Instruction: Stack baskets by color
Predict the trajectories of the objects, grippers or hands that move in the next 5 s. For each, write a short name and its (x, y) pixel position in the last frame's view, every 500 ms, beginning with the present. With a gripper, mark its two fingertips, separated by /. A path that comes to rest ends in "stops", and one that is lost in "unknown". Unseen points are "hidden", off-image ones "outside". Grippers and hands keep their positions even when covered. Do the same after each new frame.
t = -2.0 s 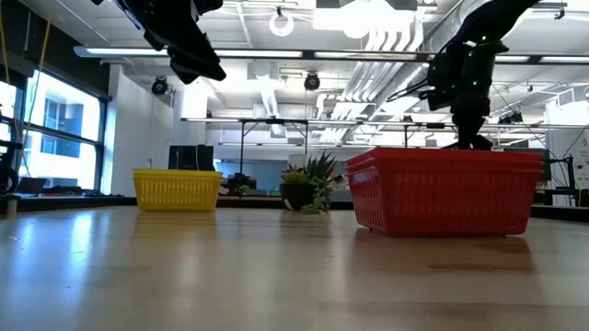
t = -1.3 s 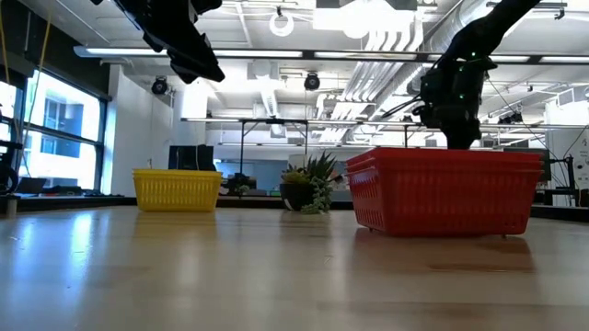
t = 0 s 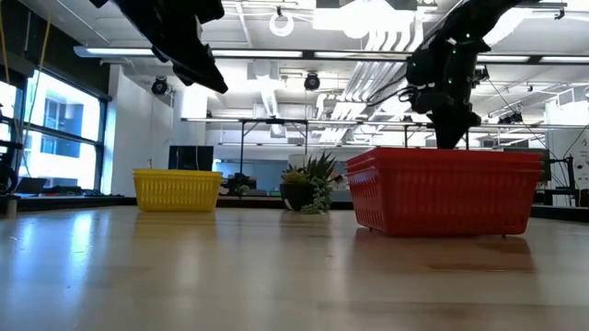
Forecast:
robot's right gripper: (441, 154)/(445, 155) (443, 170)/(446, 172) (457, 186)/(461, 186) (463, 185)/(468, 183) (463, 183)/(467, 182) (438, 158)/(441, 159) (400, 129)/(400, 132) (407, 118)/(403, 123) (416, 145)/(407, 150) (421, 185)/(414, 186) (441, 196)/(440, 196)

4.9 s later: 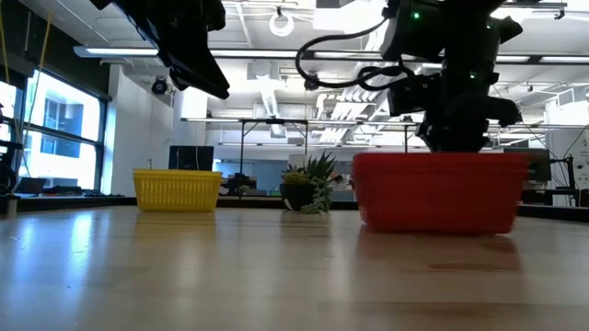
stack of red plastic baskets: (441, 192) (453, 193) (472, 192) (486, 194) (484, 193) stops
stack of yellow plastic baskets: (178, 189) (178, 189) (178, 189) (178, 189) (178, 189) (178, 189) (178, 189) (178, 189) (178, 189) (178, 189) (190, 182)
robot's left gripper: (228, 96)/(228, 90) (228, 96)/(228, 90) (228, 96)/(228, 90) (226, 97)/(227, 91) (227, 97)/(227, 91) (227, 97)/(226, 92) (215, 114)/(215, 112) (200, 129)/(201, 130) (182, 162)/(181, 166) (176, 186)/(174, 190) (179, 198)/(178, 198)
robot's right gripper: (437, 196)/(435, 195) (453, 197)/(453, 196) (472, 177)/(471, 176) (482, 185)/(481, 185) (476, 187)/(476, 187) (476, 189)/(474, 187) (477, 186)/(471, 182) (464, 162)/(461, 159) (446, 143)/(444, 141) (447, 140)/(445, 138) (437, 133)/(436, 132)

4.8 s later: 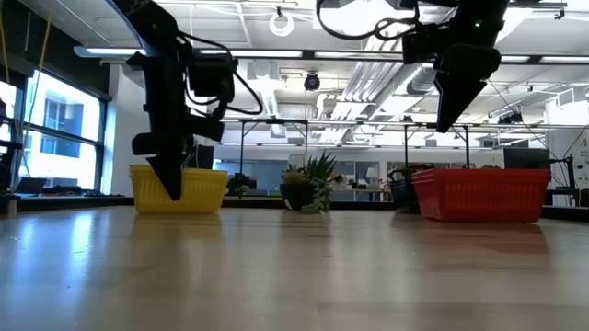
stack of yellow plastic baskets: (179, 189) (213, 166) (258, 143) (310, 138) (324, 151) (324, 171) (323, 192) (323, 192) (293, 191) (299, 191) (299, 191)
robot's left gripper: (178, 197)/(177, 198) (199, 185)/(199, 185) (249, 145)/(248, 145) (305, 152)/(305, 152) (327, 158)/(327, 159) (323, 183)/(323, 183) (320, 198)/(320, 199) (309, 187)/(308, 191) (288, 171)/(284, 169) (273, 146)/(268, 143) (301, 148)/(293, 145)
robot's right gripper: (441, 135)/(440, 134) (422, 126)/(423, 127) (399, 115)/(402, 118) (388, 112)/(392, 114) (386, 117)/(392, 117) (386, 119)/(392, 119) (387, 120)/(393, 120) (390, 122)/(396, 122) (401, 128)/(406, 129) (398, 117)/(402, 118) (402, 110)/(406, 112)

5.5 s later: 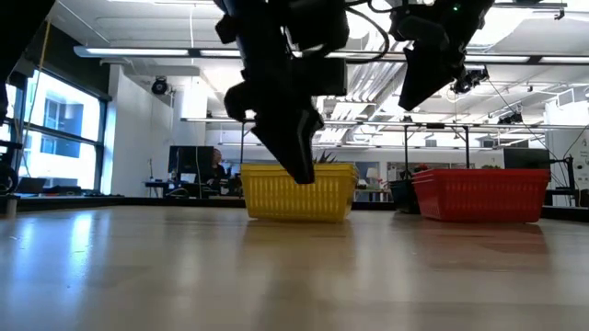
robot's left gripper: (312, 177)/(306, 178) (327, 180)/(325, 182) (316, 169)/(311, 170) (308, 114)/(303, 109) (266, 100)/(261, 91) (226, 99)/(221, 91) (194, 98)/(190, 91) (167, 118)/(166, 116) (156, 122)/(157, 117) (164, 93)/(163, 84) (162, 99)/(155, 91)
robot's right gripper: (401, 109)/(405, 111) (402, 110)/(406, 112) (405, 99)/(408, 102) (420, 59)/(421, 64) (428, 77)/(426, 85) (443, 74)/(436, 81) (462, 70)/(455, 76) (472, 91)/(468, 95) (465, 107)/(462, 111) (463, 113)/(461, 114) (466, 112)/(462, 114)

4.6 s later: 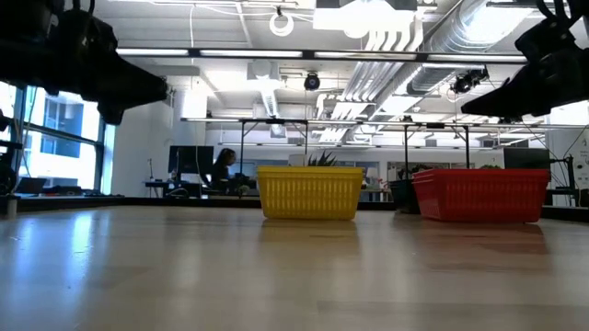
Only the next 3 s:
robot's left gripper: (167, 94)/(165, 84) (162, 99)/(155, 91) (161, 108)/(153, 100) stops

